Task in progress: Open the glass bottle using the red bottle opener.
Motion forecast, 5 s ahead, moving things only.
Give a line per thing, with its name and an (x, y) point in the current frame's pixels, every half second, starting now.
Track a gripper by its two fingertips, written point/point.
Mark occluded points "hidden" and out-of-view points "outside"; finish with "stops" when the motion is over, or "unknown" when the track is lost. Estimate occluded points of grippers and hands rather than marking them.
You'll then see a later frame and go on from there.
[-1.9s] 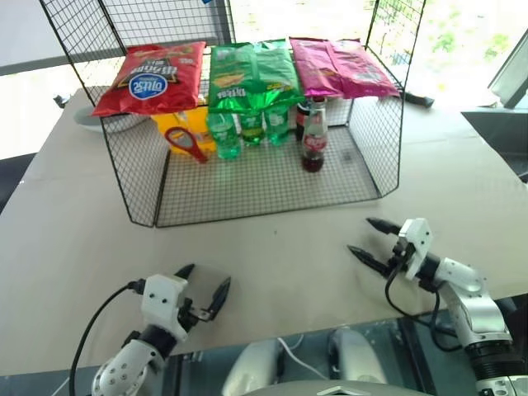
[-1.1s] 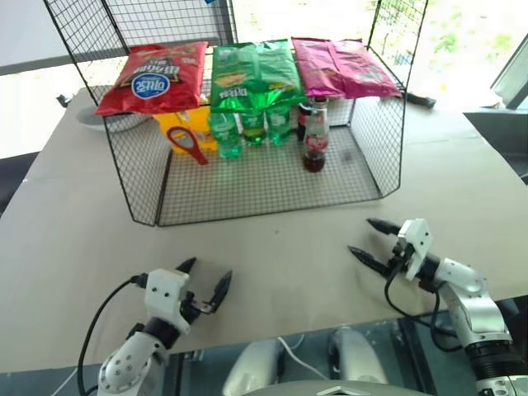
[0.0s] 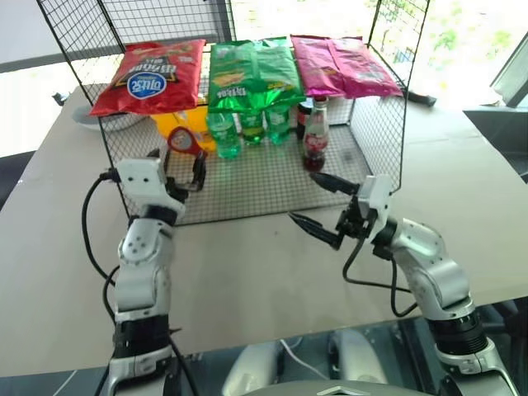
red bottle opener: (186, 143) (191, 137) (191, 136) (202, 134) (209, 139) (246, 163) (289, 203) (306, 225) (309, 230) (312, 227) (338, 160)
left gripper: (158, 149)/(202, 150) (175, 142)/(187, 140) (183, 141)/(187, 141) (192, 143)/(198, 144) (199, 147)/(204, 148) (233, 170)/(238, 172) (273, 206)/(277, 209) (289, 226)/(293, 229) (293, 228)/(298, 233) (282, 211)/(298, 221) (275, 157)/(300, 170)
right gripper: (288, 213)/(309, 174) (286, 213)/(308, 173) (286, 216)/(307, 174) (285, 217)/(305, 176) (285, 219)/(305, 179) (288, 229)/(305, 192) (296, 250)/(309, 214) (307, 270)/(306, 241) (313, 256)/(314, 247) (313, 252)/(314, 244) (329, 180)/(339, 175)

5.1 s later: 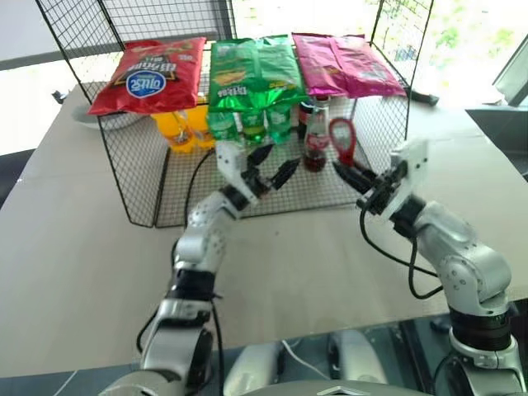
red bottle opener: (344, 143) (365, 130) (369, 134) (372, 134) (380, 124) (386, 114) (387, 105) (387, 97) (384, 96) (371, 109) (326, 152)
glass cola bottle: (317, 136) (318, 134) (318, 134) (318, 134) (322, 136) (320, 150) (301, 174) (282, 198) stops
red bottle cap: (322, 98) (322, 96) (322, 96) (322, 96) (325, 99) (322, 115) (301, 139) (280, 164) stops
left gripper: (273, 144)/(300, 158) (309, 125)/(333, 143) (310, 121)/(338, 138) (312, 117)/(340, 132) (315, 121)/(340, 131) (313, 136)/(339, 149) (294, 158)/(322, 174) (274, 180)/(304, 199) (273, 168)/(309, 191) (276, 162)/(310, 185) (278, 168)/(303, 179)
right gripper: (332, 162)/(345, 158) (352, 147)/(368, 147) (356, 151)/(373, 150) (359, 151)/(377, 150) (365, 142)/(384, 142) (370, 132)/(390, 133) (370, 123)/(390, 124) (370, 114)/(391, 115) (368, 113)/(388, 114) (359, 125)/(377, 125) (323, 163)/(333, 158)

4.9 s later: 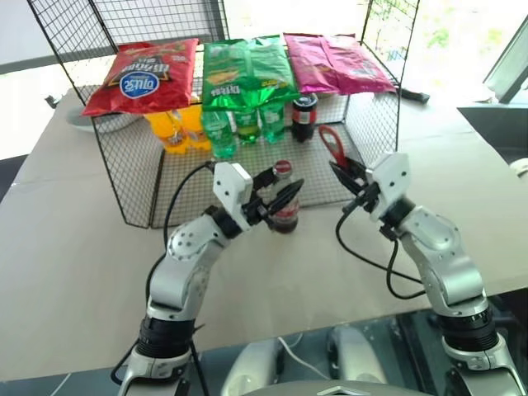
red bottle opener: (333, 147) (300, 167) (290, 169) (290, 171) (290, 170) (285, 170) (295, 154) (308, 140) (321, 148) (336, 175) (349, 196)
left gripper: (278, 168)/(304, 179) (277, 168)/(302, 178) (276, 169)/(301, 179) (274, 170)/(299, 180) (275, 170)/(299, 180) (276, 169)/(301, 179) (277, 169)/(302, 179) (274, 169)/(307, 188) (259, 182)/(296, 204) (228, 211)/(263, 231) (196, 242)/(230, 258)
right gripper: (329, 161)/(342, 156) (304, 170)/(307, 162) (300, 171)/(301, 160) (297, 170)/(299, 161) (299, 163)/(302, 155) (294, 156)/(297, 149) (301, 143)/(306, 135) (313, 140)/(318, 131) (326, 164)/(334, 151) (343, 215)/(360, 196) (363, 255)/(385, 229)

